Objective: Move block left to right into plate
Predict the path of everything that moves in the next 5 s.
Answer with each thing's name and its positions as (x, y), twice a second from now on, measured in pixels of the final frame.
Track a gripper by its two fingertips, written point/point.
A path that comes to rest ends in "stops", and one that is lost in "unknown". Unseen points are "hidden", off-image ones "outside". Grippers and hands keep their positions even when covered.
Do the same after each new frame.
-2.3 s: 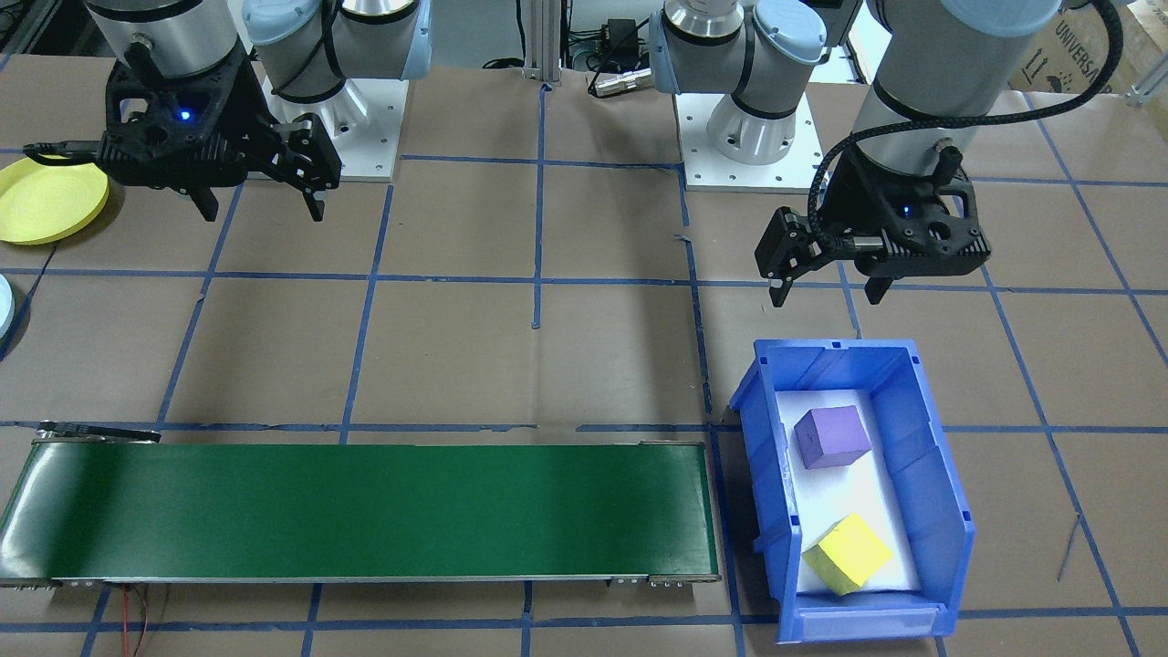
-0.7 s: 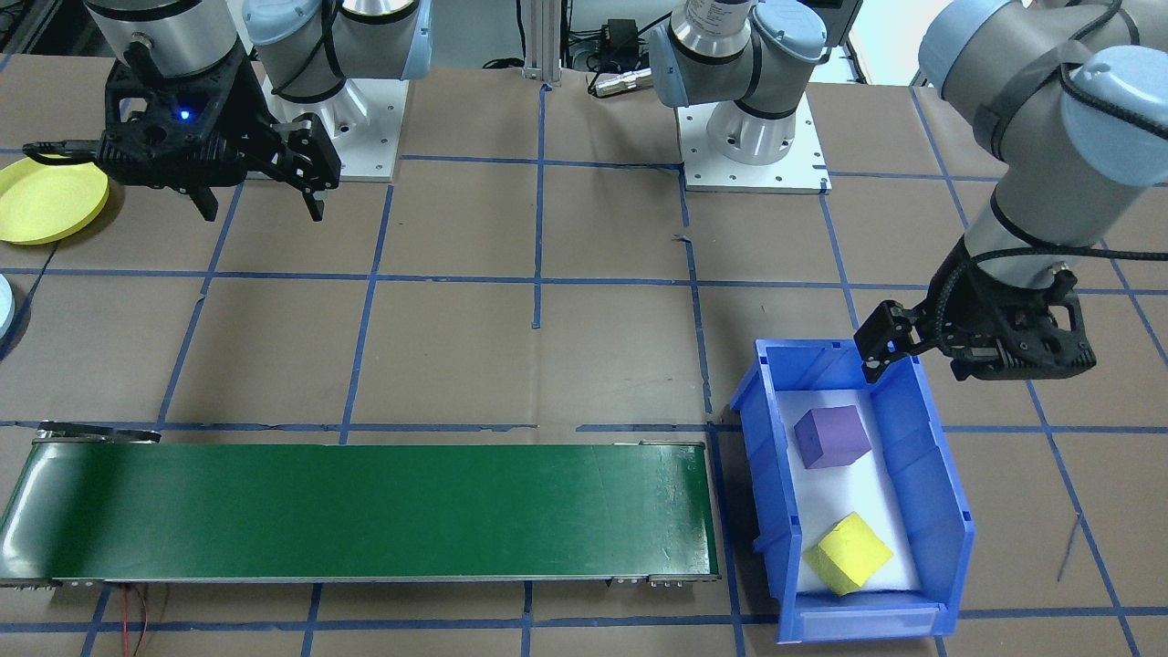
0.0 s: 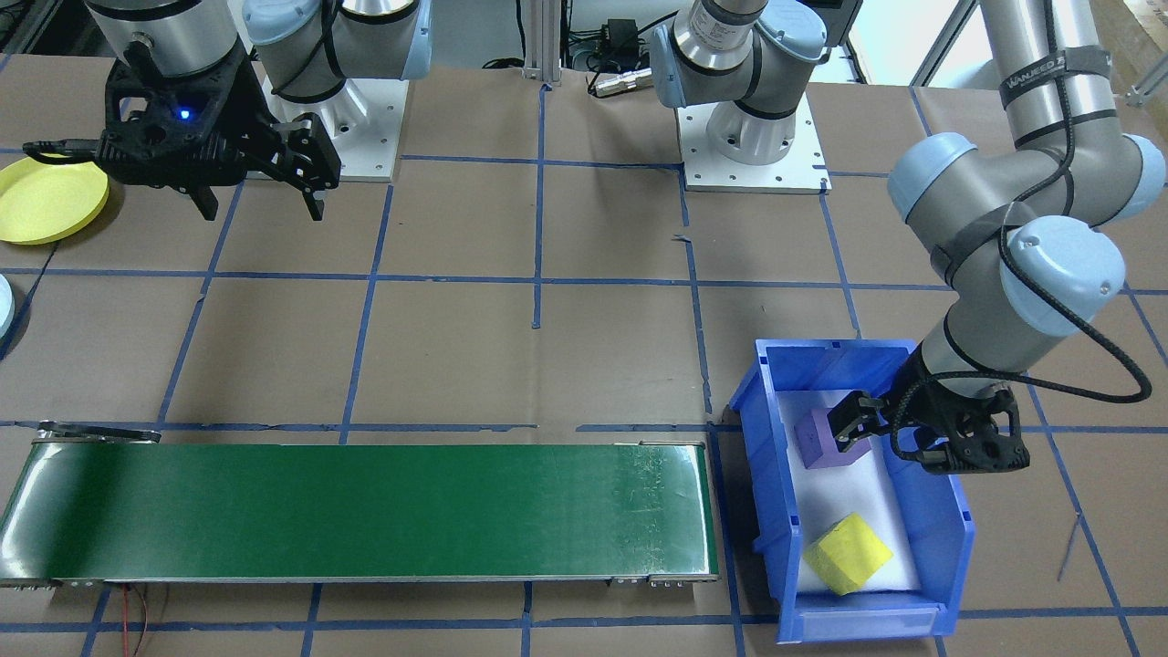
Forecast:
purple block: (832, 436) (837, 442) (843, 448) (848, 454) (817, 460) (782, 467) (735, 492) (691, 513) (660, 514) (630, 515) (600, 515)
robot's left gripper: (917, 441)/(843, 444) (881, 435)/(813, 437) (840, 428)/(799, 429) (855, 443)/(822, 443) (898, 444)/(858, 445) (809, 450)/(766, 449) (735, 496)/(685, 494) (725, 487)/(647, 486) (736, 473)/(655, 474) (846, 485)/(758, 485) (906, 487)/(818, 486)
robot's right gripper: (315, 214)/(217, 214) (315, 215)/(216, 215) (315, 215)/(216, 214) (315, 215)/(216, 214) (315, 215)/(216, 214) (312, 216)/(214, 215) (309, 218)/(211, 218) (260, 227)/(160, 224) (248, 228)/(149, 225) (248, 230)/(149, 227) (238, 249)/(139, 247)

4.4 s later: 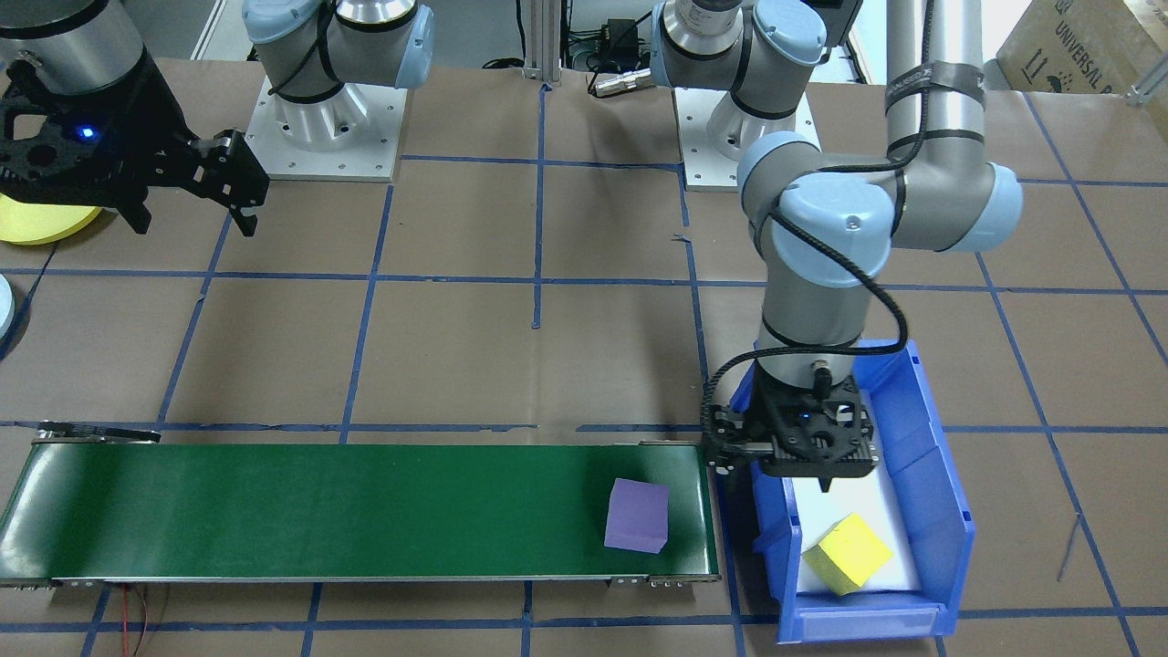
purple block: (637, 515) (607, 515) (578, 515) (548, 515) (519, 515) (487, 515) (454, 515) (422, 515) (390, 515) (358, 515) (326, 515)
robot's left gripper: (815, 484)/(728, 484) (902, 485)/(814, 485) (908, 512)/(823, 512) (921, 533)/(836, 528) (922, 543)/(838, 515) (905, 536)/(828, 496) (919, 534)/(843, 491) (922, 569)/(847, 524) (909, 571)/(838, 525) (894, 556)/(827, 511) (877, 551)/(825, 516)
robot's right gripper: (248, 230)/(149, 227) (243, 235)/(145, 232) (207, 339)/(112, 336) (147, 444)/(69, 441) (163, 497)/(94, 498) (170, 510)/(101, 512) (180, 521)/(114, 526) (196, 525)/(133, 535) (202, 523)/(140, 535) stops

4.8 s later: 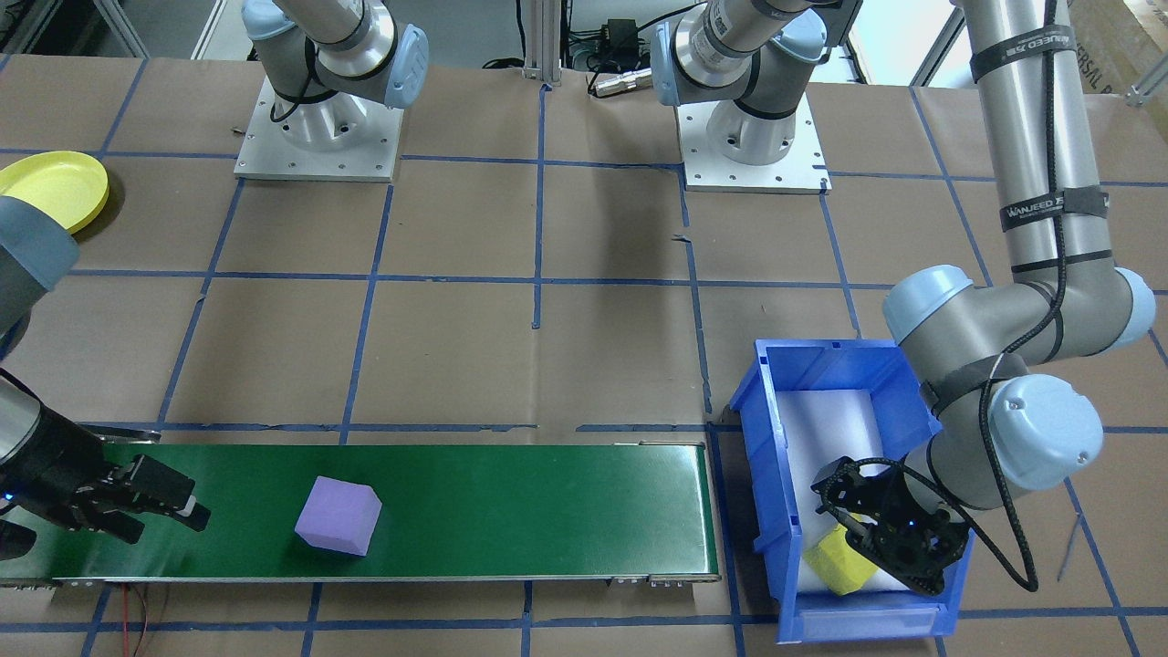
purple block: (338, 515) (306, 515) (275, 515) (242, 515) (210, 514) (183, 512) hidden hidden hidden hidden hidden
yellow block: (849, 553) (859, 547) (870, 542) (858, 515) (819, 493) (741, 496) (693, 496) (663, 496) (633, 496) (604, 497) (575, 498)
robot's left gripper: (888, 554)/(824, 511) (868, 550)/(830, 524) (895, 545)/(852, 518) (927, 492)/(875, 464) (862, 489)/(813, 459) (776, 489)/(730, 460) (726, 493)/(674, 459) (733, 506)/(662, 461) (788, 475)/(708, 434) (898, 357)/(808, 327) (930, 316)/(837, 291)
robot's right gripper: (204, 523)/(142, 535) (215, 521)/(156, 533) (213, 529)/(159, 533) (214, 532)/(163, 530) (219, 530)/(169, 527) (207, 530)/(182, 528) (141, 506)/(110, 503) (14, 392)/outside outside outside outside

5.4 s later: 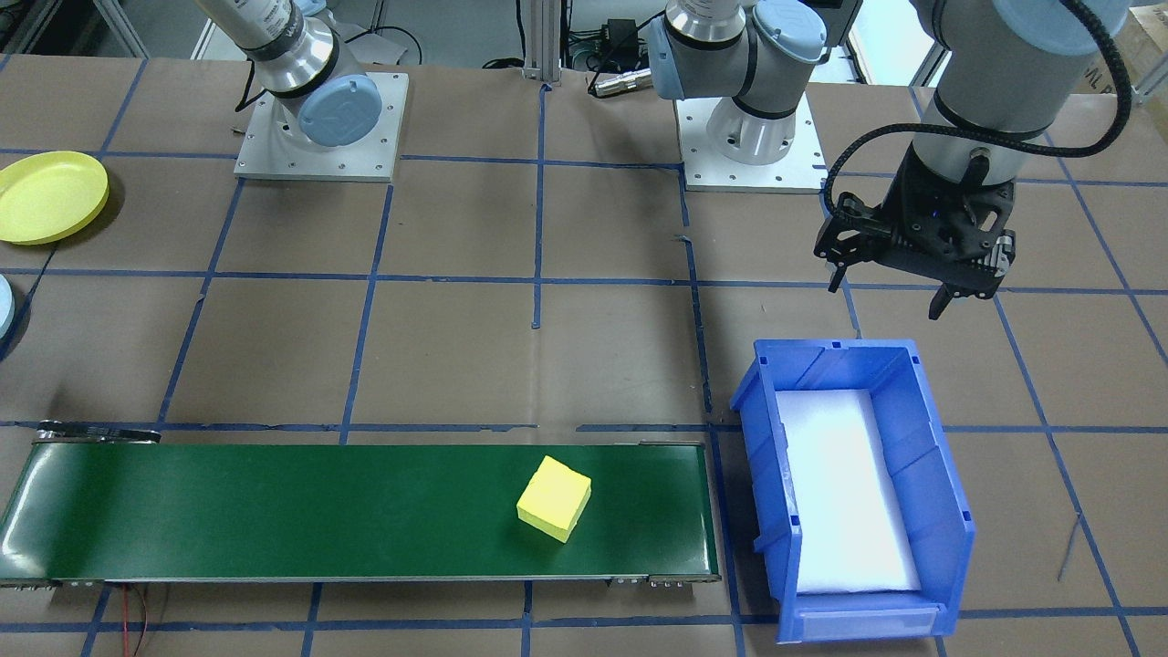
yellow block: (553, 498) (525, 498) (497, 498) (467, 498) (438, 498) (409, 498) (380, 498) (349, 498) (318, 498) (289, 498) (259, 498)
robot's left gripper: (929, 312)/(836, 287) (919, 304)/(825, 291) (919, 292)/(828, 295) stops
robot's right gripper: outside (24, 396)/outside (100, 454)/(50, 443) (164, 500)/(114, 487) (183, 513)/(135, 499) (187, 516)/(139, 504) (191, 516)/(144, 506) stops

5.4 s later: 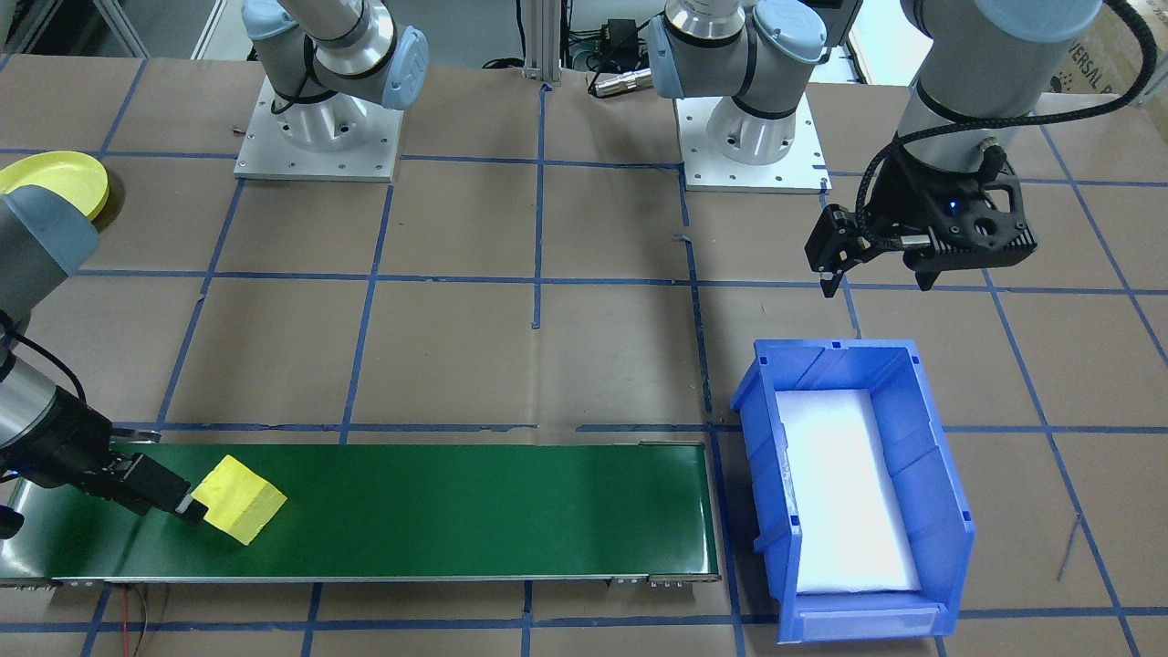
yellow block: (237, 498) (208, 495) (178, 492) (139, 475) (56, 391) (41, 322) (27, 252) (12, 182) (24, 191) (35, 203) (35, 203)
robot's left gripper: (918, 284)/(830, 291) (918, 284)/(830, 291) (918, 285)/(830, 291) (918, 285)/(830, 291) (918, 285)/(830, 291) (918, 284)/(829, 291) (917, 285)/(829, 291) (890, 289)/(802, 292) (862, 274)/(774, 274) (859, 262)/(771, 262) (846, 262)/(760, 260)
robot's right gripper: (201, 518)/(152, 508) (199, 523)/(151, 513) (193, 526)/(165, 520) (158, 509)/(134, 506) (65, 408)/(40, 406) outside (6, 192)/outside (23, 184)/outside (8, 204)/outside (32, 231)/outside (151, 245)/(62, 235)

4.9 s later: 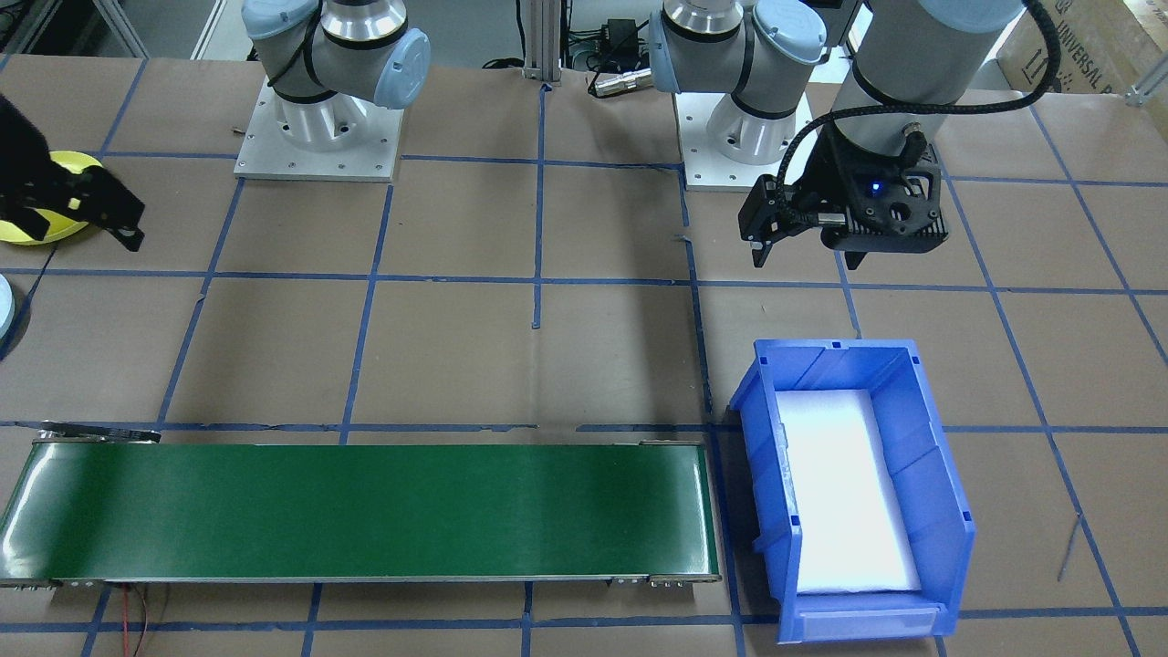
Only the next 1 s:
robot's right gripper: (137, 245)/(49, 234) (274, 242)/(183, 234) (312, 252)/(219, 248)

